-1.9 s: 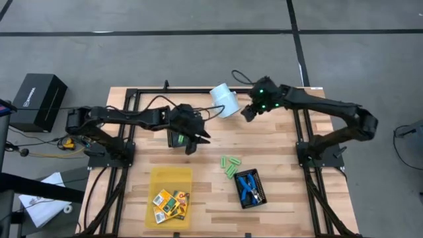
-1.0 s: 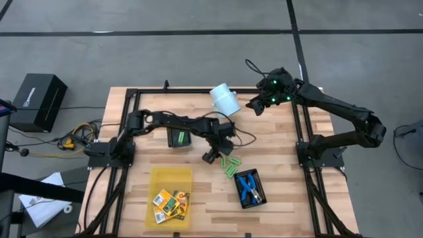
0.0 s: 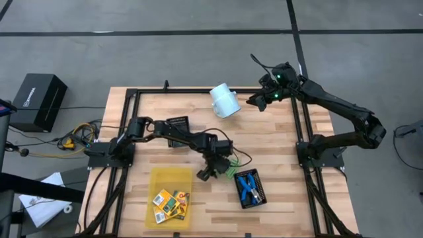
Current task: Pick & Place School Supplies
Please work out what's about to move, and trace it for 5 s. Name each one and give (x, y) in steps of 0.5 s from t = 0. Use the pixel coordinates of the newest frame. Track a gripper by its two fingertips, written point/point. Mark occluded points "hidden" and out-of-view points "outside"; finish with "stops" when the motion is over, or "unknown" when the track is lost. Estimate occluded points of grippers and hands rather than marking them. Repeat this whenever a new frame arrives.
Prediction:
green battery: hidden hidden (215, 168) (215, 168) (215, 168) (215, 169) (218, 176) (225, 147) (223, 143) stops
robot's left gripper: (216, 176)/(213, 180) (217, 174)/(217, 174) (225, 153)/(225, 154) (224, 157)/(228, 159) (213, 166)/(218, 167) (213, 168)/(219, 168) (215, 179)/(216, 179) (223, 150)/(223, 150) (226, 135)/(226, 135) (226, 131)/(229, 132) (219, 134)/(222, 135)
robot's right gripper: (246, 102)/(249, 99) (247, 98)/(250, 96) (247, 97)/(249, 94) (246, 94)/(248, 91) (249, 90)/(250, 87) (250, 91)/(250, 88) (252, 86)/(252, 83) (252, 83)/(252, 80) (252, 85)/(253, 82) (254, 122)/(255, 117) (238, 132)/(239, 129)

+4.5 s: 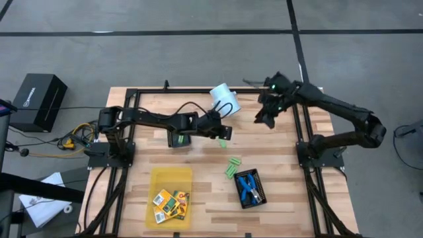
robot's left gripper: (226, 131)/(229, 132) (219, 134)/(222, 135) (217, 136)/(220, 136) (222, 141)/(226, 139) (224, 142)/(228, 140) (223, 145)/(227, 143) (220, 148)/(224, 147) (220, 148)/(224, 146) (221, 144)/(222, 144) (223, 144)/(223, 144) (224, 141)/(224, 141)
robot's right gripper: (254, 122)/(255, 117) (238, 132)/(239, 129) (230, 127)/(232, 124) (230, 122)/(232, 119) stops

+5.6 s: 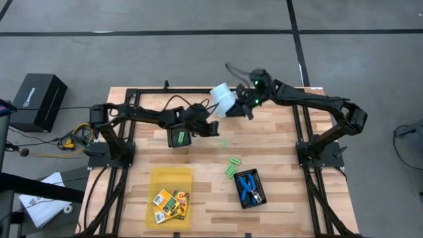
robot's left gripper: (219, 135)/(219, 135) (217, 139)/(217, 139) (225, 140)/(225, 140) (226, 135)/(231, 135) (229, 132)/(233, 132) (209, 110)/(212, 111) (182, 98)/(183, 100) (181, 104)/(181, 106) stops
robot's right gripper: (226, 117)/(226, 114) (241, 74)/(239, 71) (258, 65)/(256, 61) (262, 66)/(260, 62) (261, 74)/(257, 71) (243, 93)/(242, 90) (224, 126)/(227, 125) (218, 143)/(224, 141) (221, 142)/(227, 140) stops

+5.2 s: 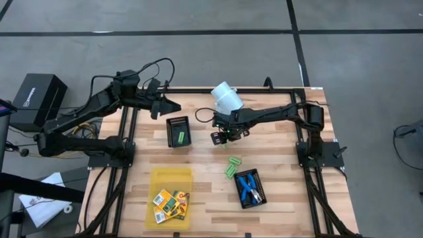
green battery: (223, 143) (223, 143) (223, 143) (222, 142) (213, 135) (192, 126) (187, 132) (183, 138) (178, 143) stops
robot's left gripper: (180, 105)/(181, 108) (180, 105)/(181, 108) (180, 106)/(181, 108) (180, 107)/(180, 109) (180, 105)/(180, 108) (176, 92)/(176, 94) (173, 86)/(174, 88) (173, 86)/(174, 87) (173, 85)/(174, 86) (174, 88)/(175, 90) (196, 113)/(197, 116)
robot's right gripper: (222, 142)/(228, 141) (221, 143)/(227, 142) (221, 143)/(226, 142) (221, 143)/(223, 143) (208, 135)/(209, 135) (190, 122)/(190, 122) (180, 127)/(180, 127) (172, 127)/(174, 127) (170, 124)/(176, 123) (181, 110)/(185, 108) (215, 93)/(219, 89)

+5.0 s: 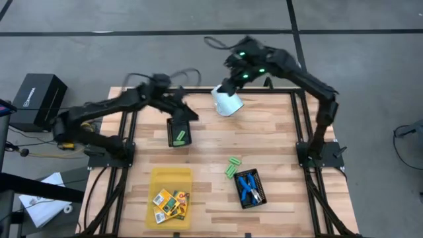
robot's left gripper: (198, 116)/(199, 119) (220, 142)/(220, 144) (226, 149)/(226, 150) (229, 160)/(229, 160) (228, 165)/(228, 165) (229, 166)/(229, 166) (232, 167)/(232, 167) (230, 169)/(230, 169) (229, 169)/(229, 169) (227, 167)/(227, 167) (225, 166)/(225, 166)
robot's right gripper: (217, 92)/(221, 88) (250, 80)/(253, 75) (264, 81)/(267, 76) (269, 81)/(272, 77) (270, 81)/(273, 77) (270, 81)/(273, 77) (270, 81)/(273, 77) (270, 81)/(273, 77) stops

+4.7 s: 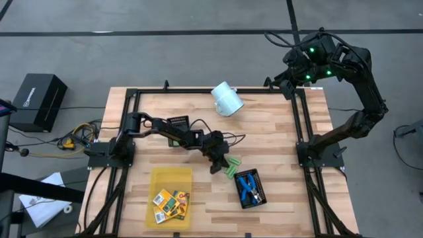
robot's left gripper: (226, 167)/(226, 167) (224, 166)/(224, 166) (224, 166)/(224, 166) (224, 169)/(224, 169) (225, 169)/(225, 169) (225, 155)/(225, 155) (233, 159)/(233, 159) (233, 158)/(232, 160) (234, 135)/(233, 140) (201, 105)/(202, 110) (186, 117)/(187, 121)
robot's right gripper: (272, 84)/(275, 80) (272, 84)/(275, 80) (272, 84)/(275, 80) (272, 84)/(274, 80) (272, 85)/(274, 80) (271, 82)/(273, 78) (271, 80)/(274, 76) (274, 76)/(276, 72) (260, 82)/(262, 79) (249, 110)/(251, 108) (247, 134)/(250, 135)

